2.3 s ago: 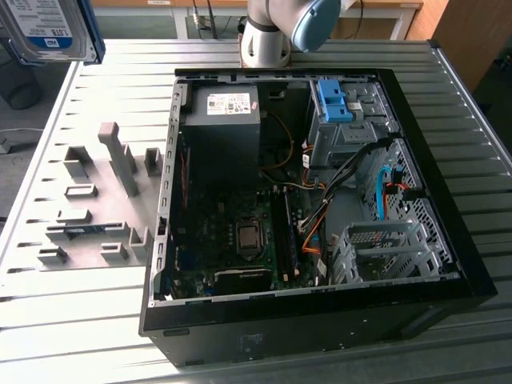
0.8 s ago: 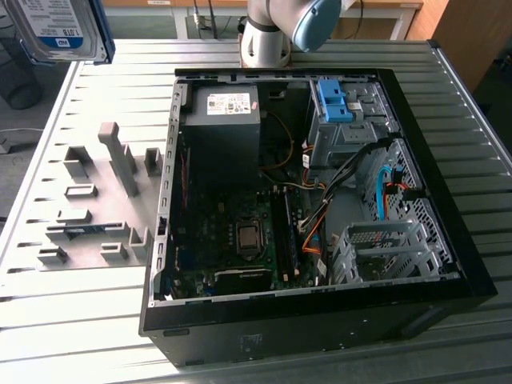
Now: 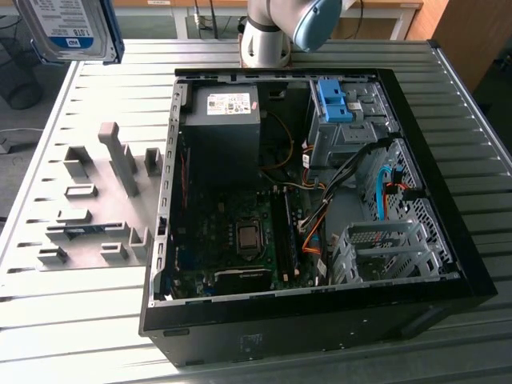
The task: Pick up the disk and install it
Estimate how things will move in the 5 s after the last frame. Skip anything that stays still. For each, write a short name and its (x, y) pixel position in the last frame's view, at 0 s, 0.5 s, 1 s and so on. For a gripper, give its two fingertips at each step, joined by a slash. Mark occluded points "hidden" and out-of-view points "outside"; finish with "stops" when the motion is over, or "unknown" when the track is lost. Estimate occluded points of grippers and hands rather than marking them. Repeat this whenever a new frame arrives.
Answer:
hard disk in blue caddy: (62, 7) (71, 7) (80, 7) (93, 7) (107, 7) (120, 6) (135, 6) (149, 6) (166, 5) (187, 5) (204, 5)

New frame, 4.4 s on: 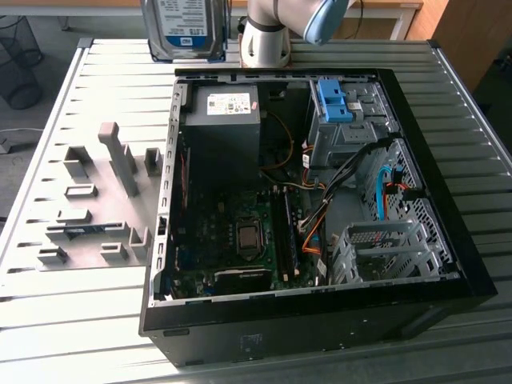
hard disk in blue caddy: (183, 5) (201, 5) (217, 5) (231, 5) (236, 10) (242, 13) (249, 16) (263, 16) (271, 18) (275, 20) (275, 21)

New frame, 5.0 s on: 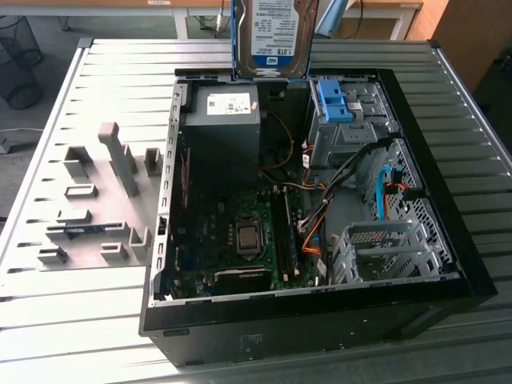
hard disk in blue caddy: (275, 21) (275, 21) (275, 21) (275, 21) (276, 22) (277, 28) (279, 34) (280, 39) (282, 49) (286, 59) (301, 63)
black Robotiq gripper: outside outside outside outside outside outside outside outside outside (260, 16)/(259, 3) (276, 21)/(275, 8)

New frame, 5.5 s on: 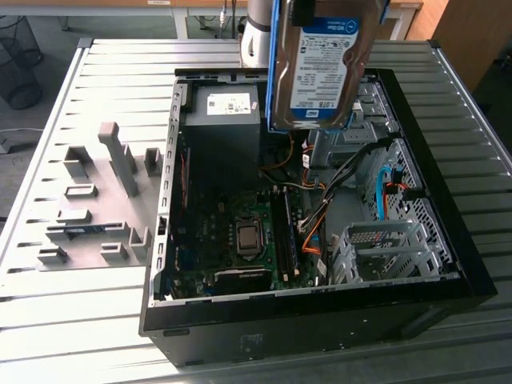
hard disk in blue caddy: (322, 65) (333, 70) (339, 79) (345, 88) (354, 97) (364, 107) (371, 125) (379, 134) (391, 144) (400, 153) (409, 162)
black Robotiq gripper: (302, 24)/(299, 11) (314, 31)/(311, 18) (320, 42)/(317, 28) (326, 54)/(322, 40) (336, 66)/(332, 51) (347, 79)/(343, 64) (354, 100)/(350, 85) (363, 112)/(359, 96) (377, 125)/(372, 108) (388, 136)/(383, 119) (400, 145)/(394, 128)

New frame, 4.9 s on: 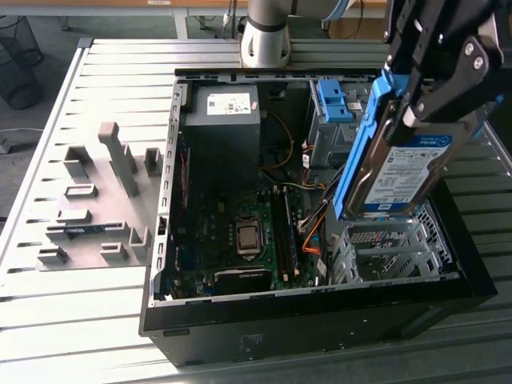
hard disk in blue caddy: (406, 161) (419, 166) (422, 175) (422, 181) (420, 186) (419, 189) (418, 191) (418, 193) (416, 196) (415, 198) (413, 200)
black Robotiq gripper: (397, 144)/(391, 127) (413, 150)/(406, 134) (417, 161)/(410, 144) (418, 168)/(411, 152) (416, 174)/(410, 158) (415, 177)/(409, 160) (414, 179)/(408, 163) (414, 182)/(407, 165) (412, 184)/(406, 168) (411, 187)/(404, 170) (409, 190)/(403, 173)

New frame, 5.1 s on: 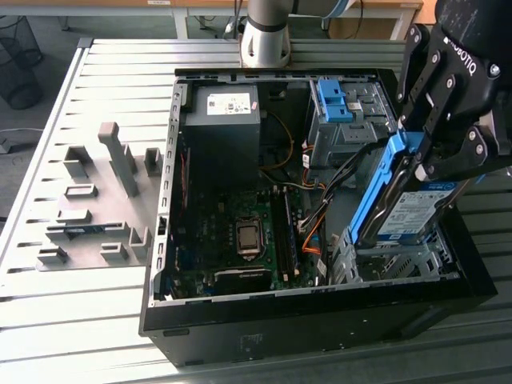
hard disk in blue caddy: (413, 201) (411, 203) (410, 204) (400, 217) (374, 251) stops
black Robotiq gripper: (409, 190)/(402, 174) (407, 193)/(401, 176) (406, 194)/(400, 177) (405, 195)/(398, 173) (402, 198)/(392, 164) (398, 202)/(389, 173) (393, 203)/(387, 183) (388, 203)/(385, 194) (385, 208)/(382, 202) (382, 213)/(379, 206) (382, 213)/(379, 206)

